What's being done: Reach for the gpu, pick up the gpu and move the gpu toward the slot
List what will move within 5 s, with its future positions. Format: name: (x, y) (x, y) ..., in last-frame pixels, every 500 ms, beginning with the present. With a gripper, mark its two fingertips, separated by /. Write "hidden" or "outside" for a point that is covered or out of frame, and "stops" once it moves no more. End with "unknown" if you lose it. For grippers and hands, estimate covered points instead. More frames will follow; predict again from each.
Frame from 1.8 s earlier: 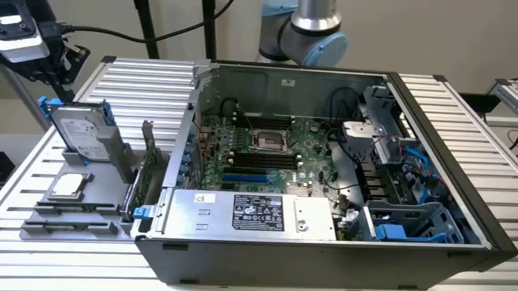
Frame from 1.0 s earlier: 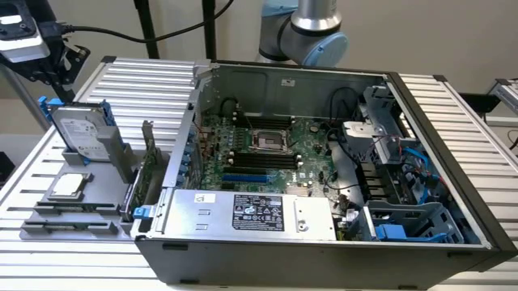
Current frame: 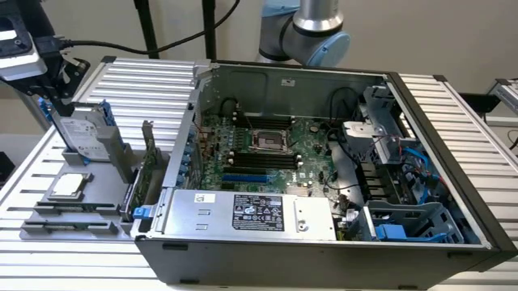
black two-finger gripper: (64, 115)/(70, 114) (73, 121)/(79, 121) (82, 128)/(88, 127) (94, 134)/(99, 133) (106, 140)/(111, 139) (117, 145)/(123, 145) (118, 146)/(123, 145) (118, 146)/(124, 146) (118, 146)/(124, 146) (113, 145)/(128, 145) (110, 144)/(130, 145)

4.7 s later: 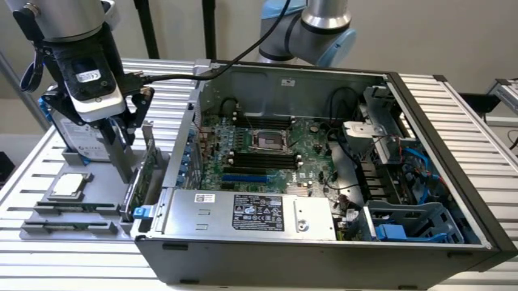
black two-finger gripper: (110, 144)/(130, 145) (110, 144)/(130, 145) (110, 144)/(130, 145) (110, 144)/(130, 145) (112, 147)/(132, 148) (113, 150)/(134, 151) (115, 153)/(135, 154) (117, 157)/(137, 158) (120, 162)/(139, 162) (122, 165)/(141, 166) (125, 169)/(144, 170)

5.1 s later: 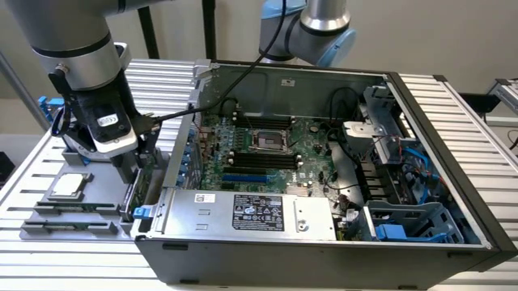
black two-finger gripper: (125, 170)/(144, 171) (127, 172)/(145, 173) (128, 175)/(146, 176) (129, 177)/(147, 178) (130, 180)/(148, 181) (130, 182)/(148, 183) stops

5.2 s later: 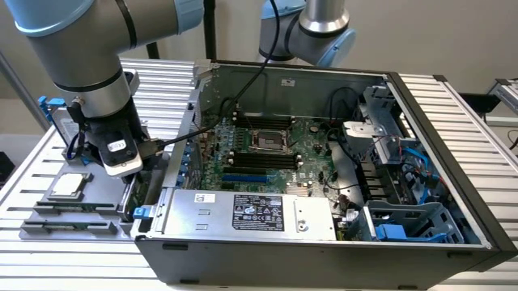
green graphics card: (138, 181) (138, 181) (138, 181) (138, 180) (135, 175) (132, 169) (128, 163) (125, 157) (122, 150) (119, 143) (126, 135)
black two-finger gripper: (133, 183)/(143, 184) (133, 183)/(143, 184) (133, 182)/(143, 183) (133, 182)/(143, 183) (128, 174)/(140, 175) (124, 167)/(136, 168) (120, 159)/(133, 159) (117, 149)/(130, 150) (113, 140)/(127, 141) (110, 131)/(124, 132) (117, 121)/(132, 121)

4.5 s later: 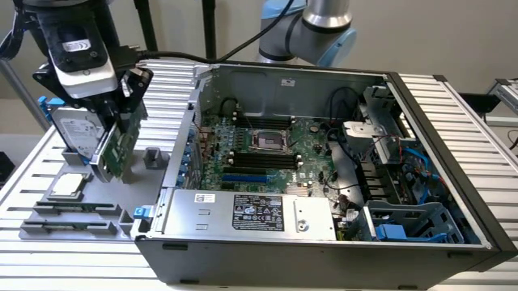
green graphics card: (119, 143) (126, 135) (132, 128) (145, 125) (162, 125) (179, 125) (196, 125) (214, 124) (233, 122) (250, 120) (263, 118)
black two-finger gripper: (110, 131)/(124, 132) (117, 121)/(132, 121) (124, 110)/(139, 111) (137, 105)/(153, 106) (155, 104)/(171, 105) (174, 103)/(189, 104) (192, 103)/(207, 104) (210, 104)/(224, 106) (228, 106)/(242, 107) (244, 106)/(259, 108) (258, 105)/(272, 106)

